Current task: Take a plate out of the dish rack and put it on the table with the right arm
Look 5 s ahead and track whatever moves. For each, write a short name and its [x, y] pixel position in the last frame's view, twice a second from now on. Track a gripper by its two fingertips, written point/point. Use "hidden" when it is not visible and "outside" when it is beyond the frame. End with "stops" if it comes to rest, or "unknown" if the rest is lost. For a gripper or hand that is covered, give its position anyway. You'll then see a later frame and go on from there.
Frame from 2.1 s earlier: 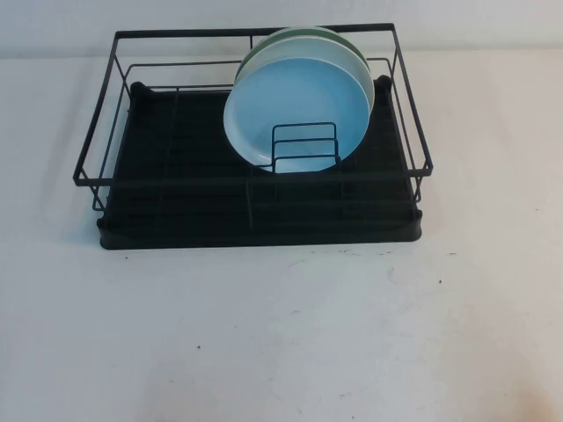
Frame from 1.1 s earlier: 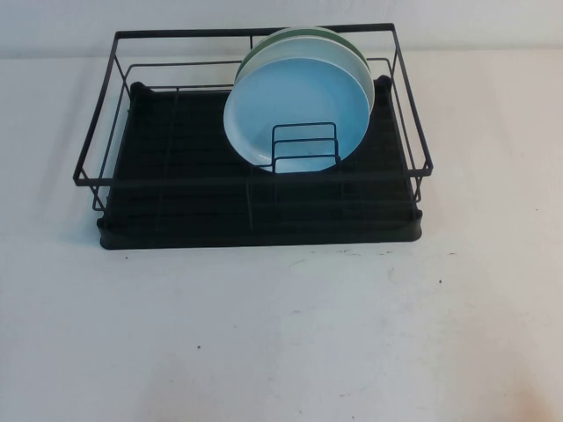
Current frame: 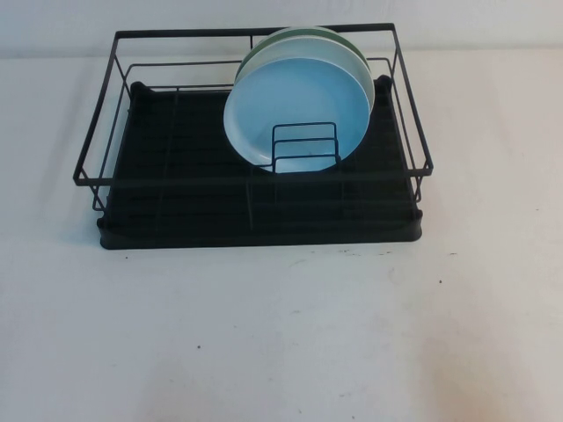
light blue plate: [296, 116] [296, 116] [296, 116] [296, 116] [296, 116] [296, 116] [295, 118] [296, 115] [297, 108] [299, 102] [301, 205]
robot's right gripper: outside [535, 143]/[535, 143] [384, 99]/[384, 99] [313, 86]/[325, 73] [319, 75]/[333, 56] [320, 78]/[334, 59] [322, 81]/[334, 64] [328, 79]/[334, 71] [336, 10]/[339, 6] outside [384, 231]/[388, 231]

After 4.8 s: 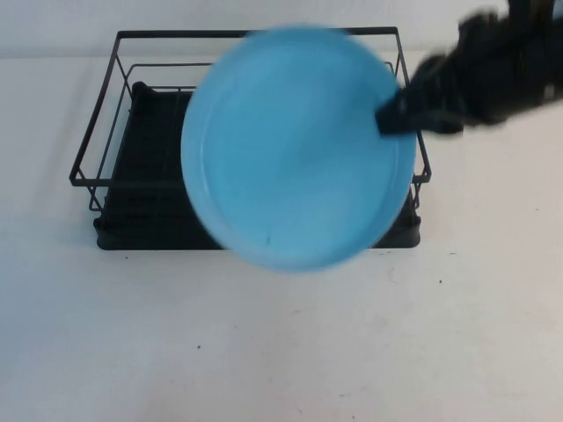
light blue plate: [298, 148] [304, 290] [304, 305] [299, 310] stops
robot's right gripper: [383, 128]/[387, 127] [379, 285]/[383, 285] [371, 303]/[374, 304] [361, 294]/[387, 301] [386, 260]/[389, 260] [480, 350]/[480, 350] [548, 336]/[548, 336] outside outside outside outside

